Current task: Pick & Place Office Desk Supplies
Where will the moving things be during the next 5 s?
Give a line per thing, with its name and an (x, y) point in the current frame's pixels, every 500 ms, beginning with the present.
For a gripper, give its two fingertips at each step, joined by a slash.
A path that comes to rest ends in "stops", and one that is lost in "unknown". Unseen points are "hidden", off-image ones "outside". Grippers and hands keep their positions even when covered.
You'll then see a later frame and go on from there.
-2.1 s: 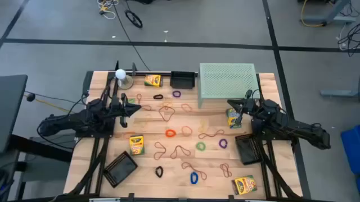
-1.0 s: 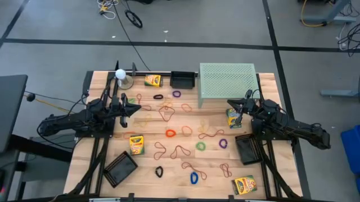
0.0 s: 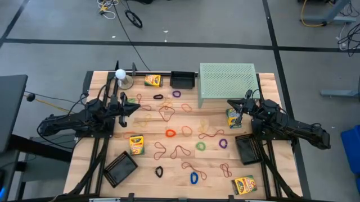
black plastic basket: (249, 149) (249, 149) (249, 149) (249, 149) (249, 149) (247, 148) (238, 145) (230, 139) (229, 139) (229, 139) (224, 131)
robot's right gripper: (227, 101)/(227, 100) (232, 96)/(232, 95) (237, 92)/(236, 92) (228, 128)/(228, 128) (236, 145)/(240, 144) (235, 149)/(237, 149) (225, 141)/(225, 141) (217, 139)/(222, 137) (229, 154)/(230, 148) (229, 154)/(229, 151) (221, 148)/(221, 148)

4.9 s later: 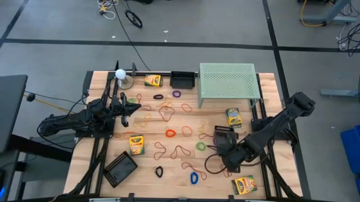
black plastic basket: (226, 140) (216, 93) (241, 75) (247, 76) (248, 75) stops
robot's left gripper: (141, 105)/(141, 106) (141, 105)/(141, 106) (141, 103)/(141, 104) (140, 103)/(141, 103) (140, 102)/(140, 103) (139, 99)/(140, 100) stops
robot's right gripper: (224, 153)/(224, 152) (219, 106)/(219, 106) (243, 87)/(243, 87) (248, 88)/(248, 87) (249, 87)/(249, 87) (250, 88)/(250, 86) (252, 84)/(254, 80) (253, 81)/(253, 81) (260, 81)/(260, 81) stops

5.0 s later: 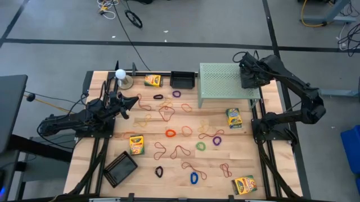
black plastic basket: (183, 80) (183, 80) (183, 80) (183, 80) (183, 80) (183, 80) (176, 78) (176, 99) (187, 126) (191, 131) (192, 127)
robot's left gripper: (139, 98)/(139, 98) (140, 100)/(140, 100) (147, 99)/(147, 99) (161, 83)/(161, 84) (168, 78)/(172, 80) (169, 81)/(172, 82) (164, 74)/(164, 74) (164, 88)/(164, 88) (181, 113)/(181, 114) (185, 117)/(185, 119) (176, 114)/(176, 115)
robot's right gripper: (261, 83)/(261, 83) (248, 78)/(249, 78) (217, 89)/(217, 89) (211, 95)/(211, 95) (211, 94)/(211, 94) (211, 93)/(212, 93) (211, 93)/(212, 93) (211, 93)/(212, 93) (211, 93)/(211, 93) (211, 94)/(211, 94) (203, 119)/(203, 119)

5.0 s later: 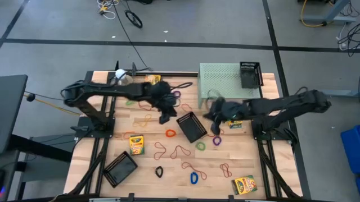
black plastic basket: (192, 127) (192, 127) (191, 127) (189, 128) (197, 101) (210, 88) (225, 80) (229, 77) stops
robot's left gripper: (176, 114)/(176, 115) (164, 112)/(164, 112) (164, 113)/(164, 113) (164, 113)/(164, 113) (164, 113)/(164, 113) (164, 111)/(164, 111) stops
robot's right gripper: (203, 119)/(203, 119) (200, 140)/(200, 136) (201, 140)/(200, 137) (198, 138)/(198, 137) (201, 116)/(201, 116) (223, 89)/(223, 88) (230, 88)/(230, 88) (233, 88)/(233, 87) (235, 87)/(235, 86) (232, 71)/(232, 71) (233, 70)/(233, 70)

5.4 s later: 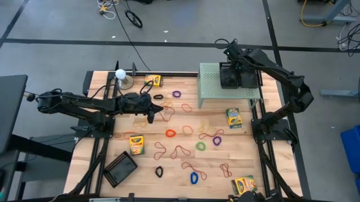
black plastic basket: (120, 169) (120, 169) (120, 169) (120, 169) (120, 169) (120, 169) (120, 169) (122, 170) (138, 163) (172, 140) (190, 129)
robot's left gripper: (163, 108)/(163, 108) (163, 108)/(163, 108) (163, 108)/(163, 109) (165, 110)/(165, 110) (161, 122)/(161, 123) (132, 144)/(133, 146) (118, 150)/(122, 155) (120, 153)/(122, 155) (140, 140)/(141, 140) (176, 119)/(176, 119) (182, 121)/(183, 121)
robot's right gripper: (236, 69)/(236, 69) (237, 69)/(237, 69) (238, 68)/(238, 68) (239, 66)/(239, 66) (206, 87)/(206, 87) (193, 105)/(193, 105) (193, 105)/(193, 105) (193, 104)/(193, 104) (197, 101)/(197, 101) (200, 100)/(200, 100) (200, 101)/(200, 101)

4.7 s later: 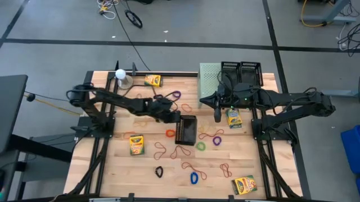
black plastic basket: (186, 130) (191, 128) (194, 124) (194, 124) (194, 124) (191, 124) (190, 114) (198, 92) (205, 74) (208, 74) (210, 74)
robot's left gripper: (180, 121)/(180, 121) (181, 117)/(183, 117) (178, 116)/(178, 116) (166, 116)/(166, 116) (166, 120)/(166, 120) (166, 121)/(166, 121) (165, 109)/(166, 110) (165, 105)/(165, 105) stops
robot's right gripper: (200, 100)/(200, 100) (200, 101)/(201, 101) (204, 113)/(204, 113) (196, 134)/(197, 131) (193, 139)/(194, 135) (194, 136)/(195, 136) (189, 121)/(189, 120) (202, 83)/(202, 82) (208, 86)/(208, 86) (210, 87)/(210, 85) (214, 87)/(214, 83)

